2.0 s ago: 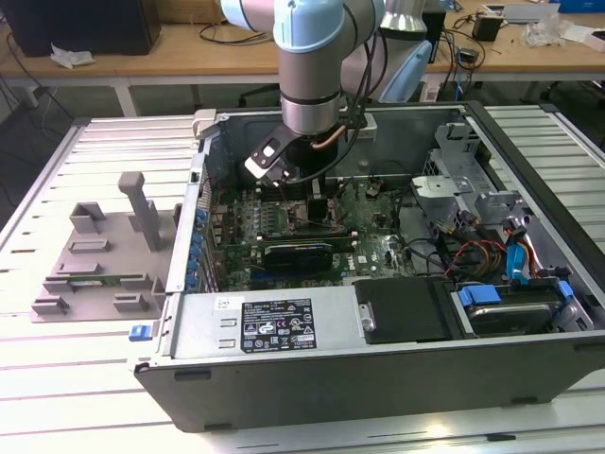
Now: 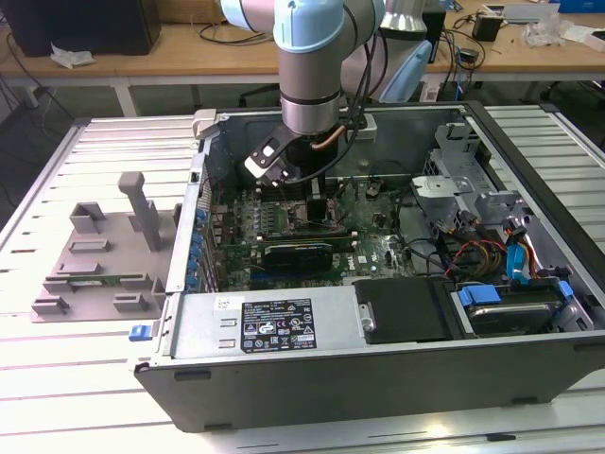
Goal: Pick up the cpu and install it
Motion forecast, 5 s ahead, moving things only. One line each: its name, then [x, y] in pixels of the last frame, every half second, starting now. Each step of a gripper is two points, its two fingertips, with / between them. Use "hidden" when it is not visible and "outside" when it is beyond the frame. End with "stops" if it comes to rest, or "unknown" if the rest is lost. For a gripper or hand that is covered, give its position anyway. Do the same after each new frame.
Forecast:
gripper: [314, 227]/[312, 208] [314, 227]/[312, 208] [315, 228]/[312, 206] [315, 226]/[312, 204] [315, 225]/[312, 203] [315, 222]/[312, 200] [315, 221]/[312, 201] [314, 215]/[313, 209] stops

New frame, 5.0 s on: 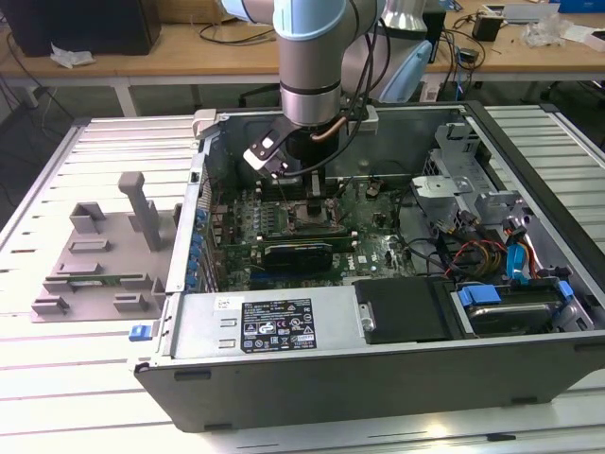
gripper: [314, 213]/[314, 213] [313, 214]/[313, 213] [313, 214]/[313, 214] [313, 215]/[313, 214] [313, 215]/[313, 215] [313, 215]/[313, 215] [313, 216]/[313, 215] [313, 215]/[313, 215] [314, 209]/[314, 209] [314, 195]/[314, 195] [315, 178]/[315, 178]

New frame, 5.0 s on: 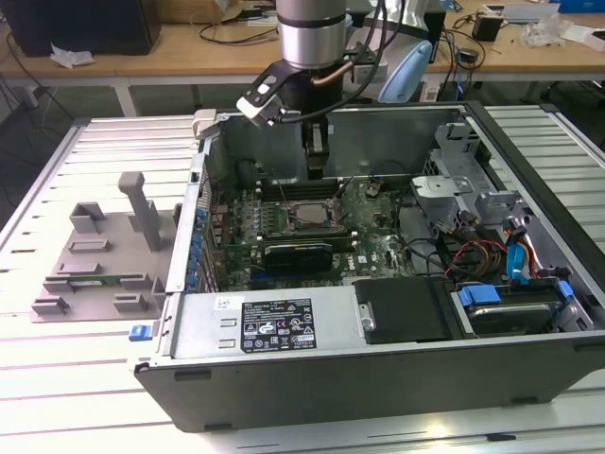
gripper: [315, 178]/[315, 178] [315, 178]/[315, 178] [315, 178]/[315, 178] [315, 178]/[315, 178] [317, 178]/[317, 178] [322, 178]/[322, 178] [330, 178]/[330, 177] [344, 177]/[344, 177] [357, 177]/[357, 177] [373, 178]/[372, 178] [373, 180]/[373, 179]

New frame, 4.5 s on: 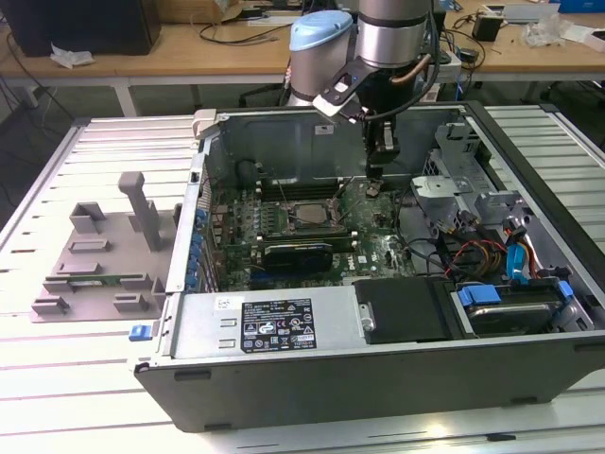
metal CPU socket lever: [341, 190] [341, 190] [341, 190] [341, 190] [341, 190] [341, 190] [340, 189] [336, 189] [333, 189] [330, 190] [327, 193]
gripper: [373, 178]/[372, 178] [373, 180]/[373, 179] [372, 185]/[371, 185] [371, 189]/[370, 189] [369, 193]/[369, 193] [368, 193]/[368, 193] [363, 191]/[363, 191] [355, 190]/[355, 189] [348, 189]/[348, 189] [343, 189]/[343, 189] [340, 189]/[340, 189]

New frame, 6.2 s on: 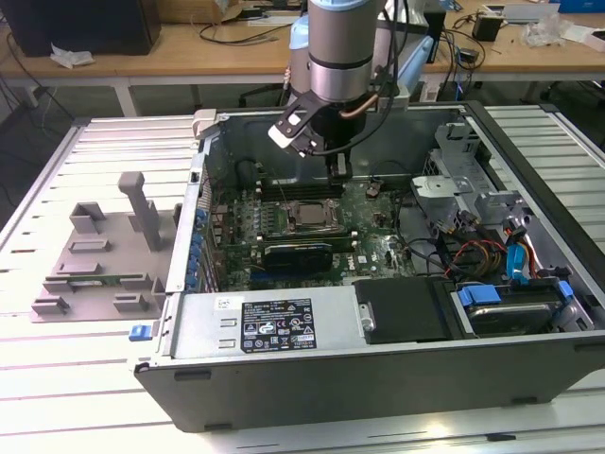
gripper: [334, 192]/[334, 192] [333, 193]/[333, 193] [333, 198]/[333, 198] [330, 199]/[330, 198] [323, 201]/[323, 200] [319, 202]/[319, 202] stops

